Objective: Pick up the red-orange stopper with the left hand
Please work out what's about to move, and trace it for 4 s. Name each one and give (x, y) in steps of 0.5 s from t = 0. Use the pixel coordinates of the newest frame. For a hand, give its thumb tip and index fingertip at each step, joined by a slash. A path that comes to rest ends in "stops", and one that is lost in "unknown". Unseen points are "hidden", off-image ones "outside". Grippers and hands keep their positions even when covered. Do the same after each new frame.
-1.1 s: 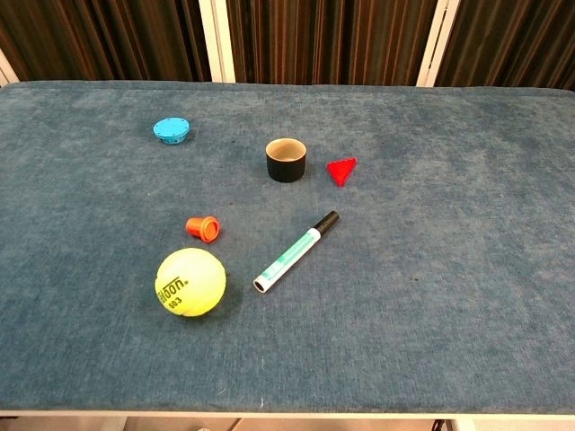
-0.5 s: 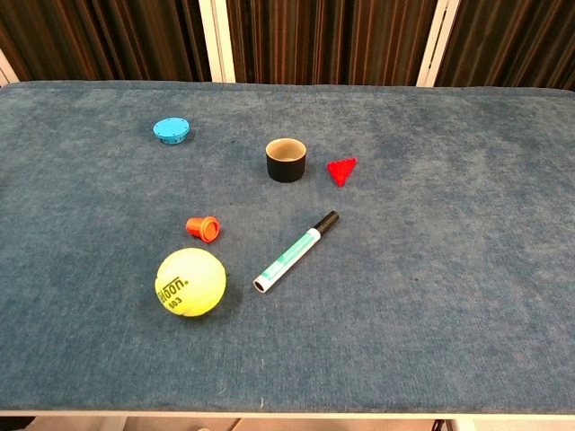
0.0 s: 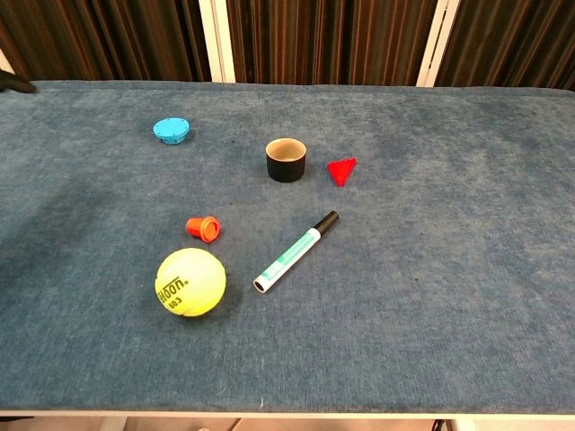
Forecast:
red-orange stopper: (203, 229) (203, 229) (203, 229) (202, 229) (199, 232) (195, 228) (189, 189) (159, 46) (131, 3)
left robot hand: (0, 171)/(36, 90) (114, 213)/(158, 157) (165, 237)/(204, 193) (185, 246)/(216, 215) (191, 246)/(210, 224) (192, 240)/(206, 219) (184, 202)/(199, 179) (155, 64)/(171, 30) (127, 18)/(142, 0)

